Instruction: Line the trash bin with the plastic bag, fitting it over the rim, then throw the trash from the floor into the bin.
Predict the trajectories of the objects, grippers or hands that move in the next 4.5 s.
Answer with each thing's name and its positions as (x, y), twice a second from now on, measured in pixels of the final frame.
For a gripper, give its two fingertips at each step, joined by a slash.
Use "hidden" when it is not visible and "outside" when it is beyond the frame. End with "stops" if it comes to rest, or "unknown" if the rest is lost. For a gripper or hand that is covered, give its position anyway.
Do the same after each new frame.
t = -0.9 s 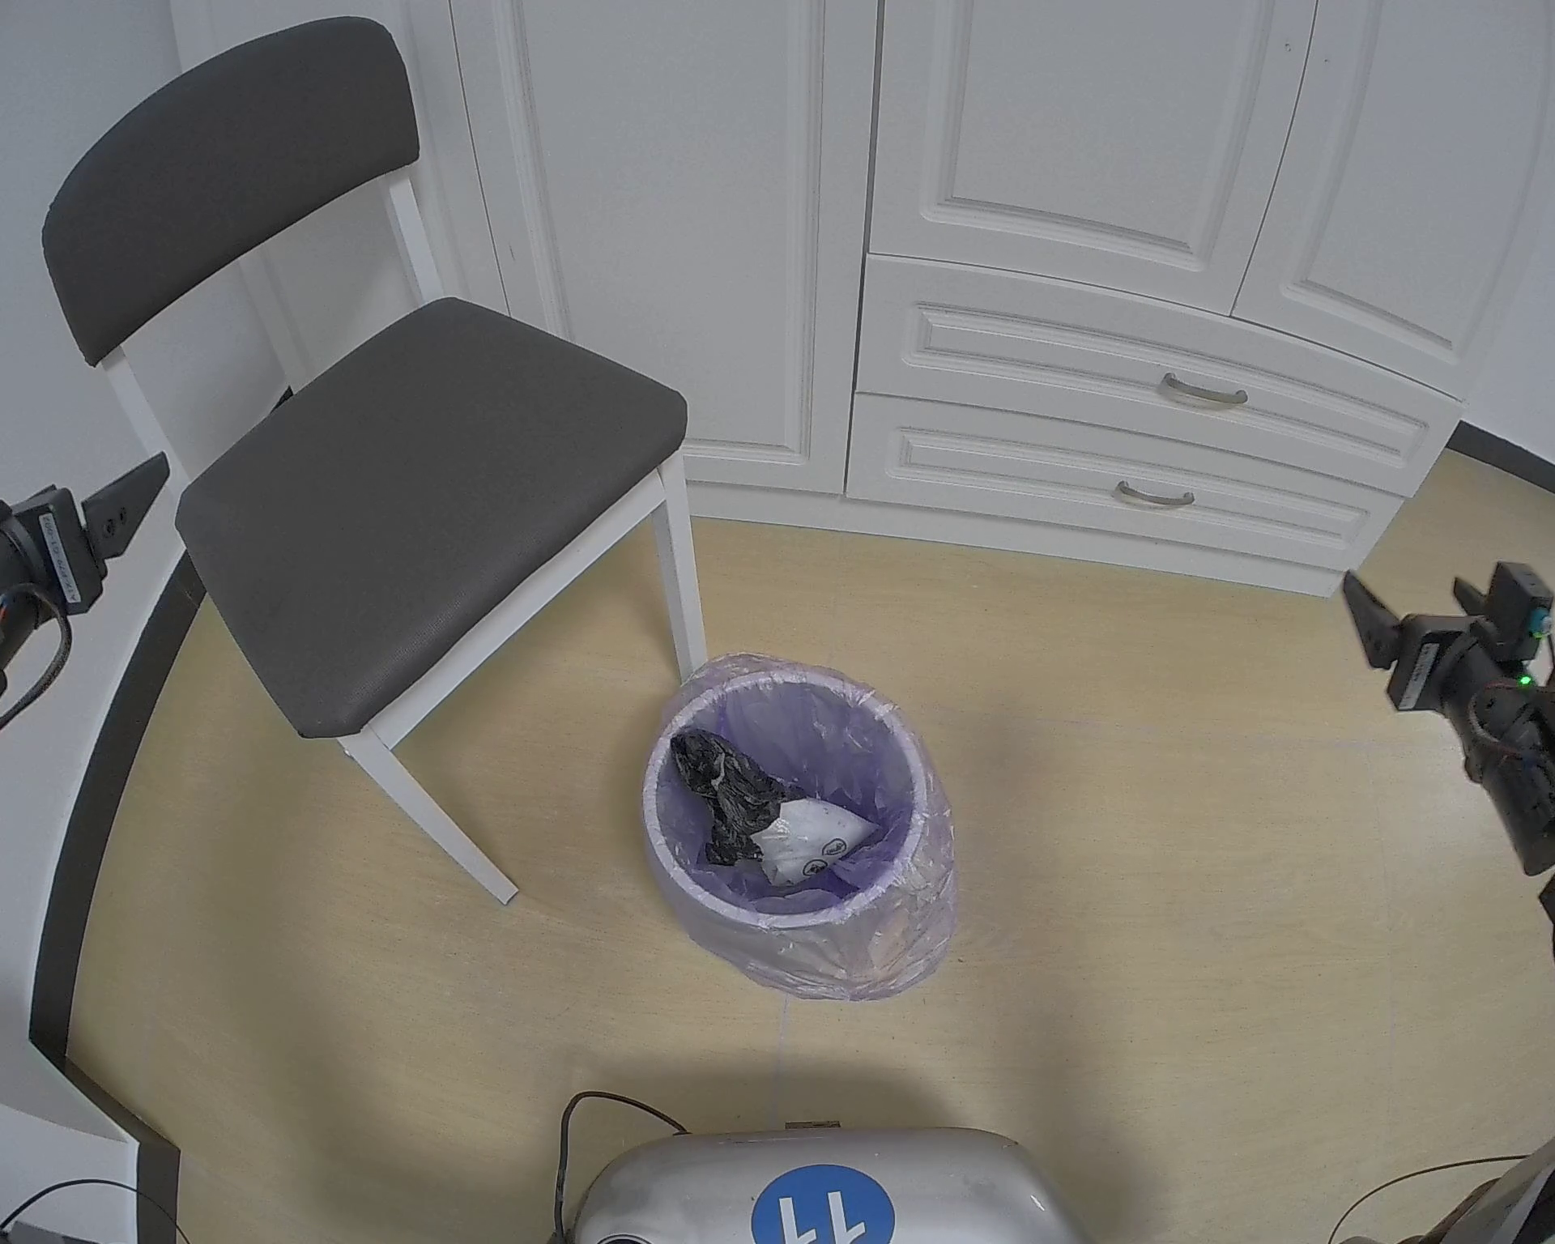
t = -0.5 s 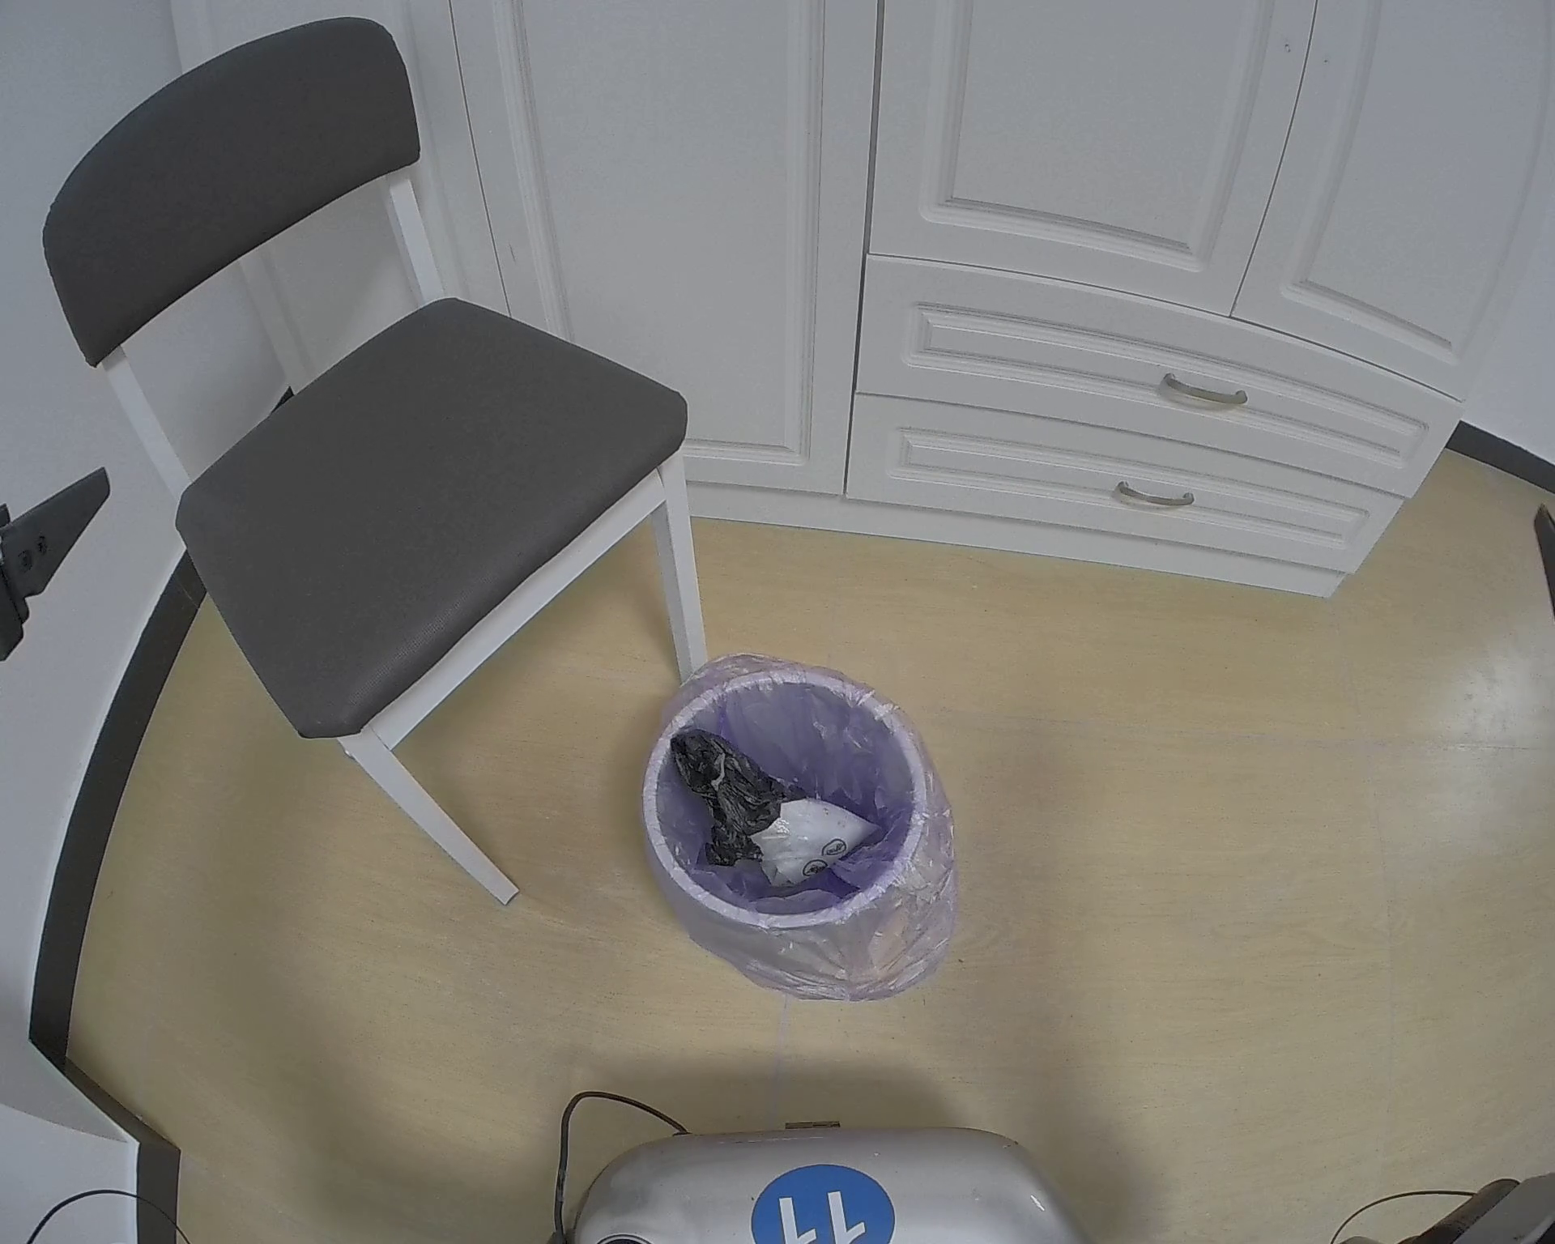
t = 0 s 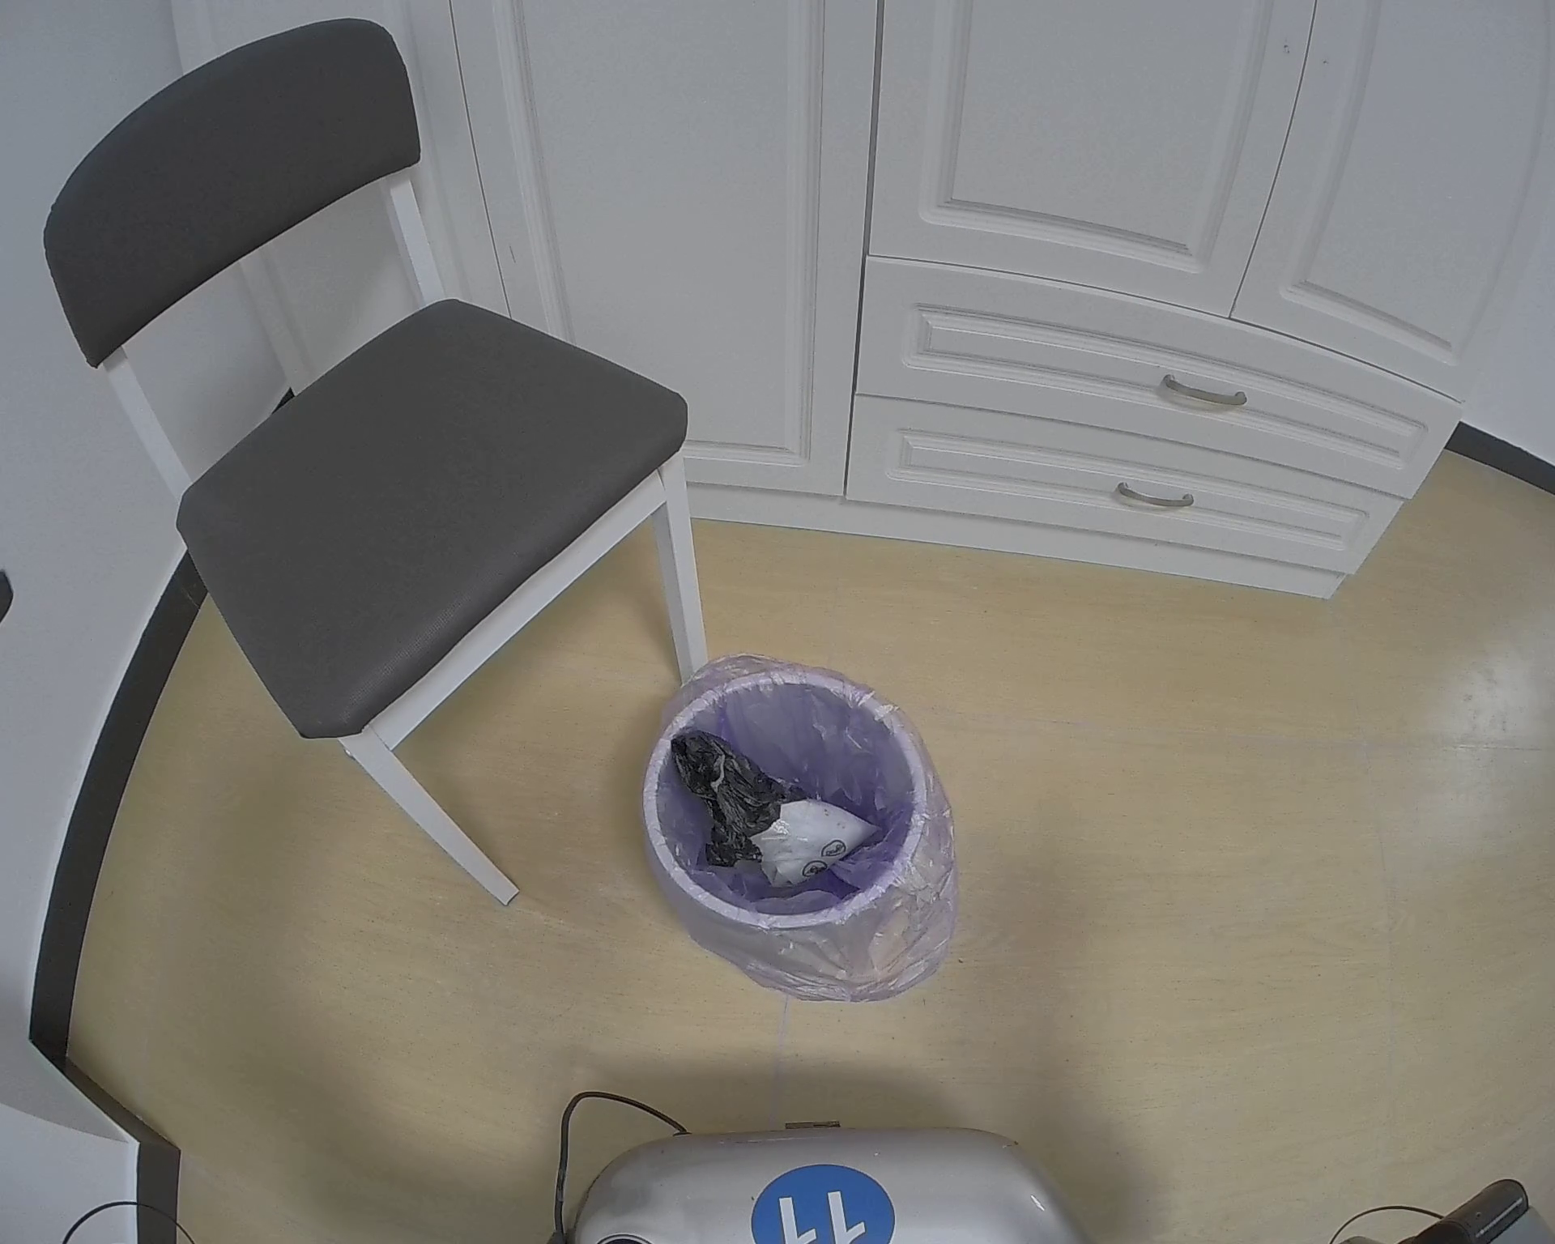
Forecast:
robot's left gripper: outside outside outside outside outside outside (7, 995)/(100, 1034) (46, 1030)/(147, 1071) (63, 1040)/(172, 1093) (64, 1039)/(176, 1096)
robot's right gripper: outside outside outside outside outside outside (1494, 1010)/outside (1461, 1045)/(1552, 982) (1430, 1078)/(1519, 1011) (1433, 1075)/(1518, 1013)

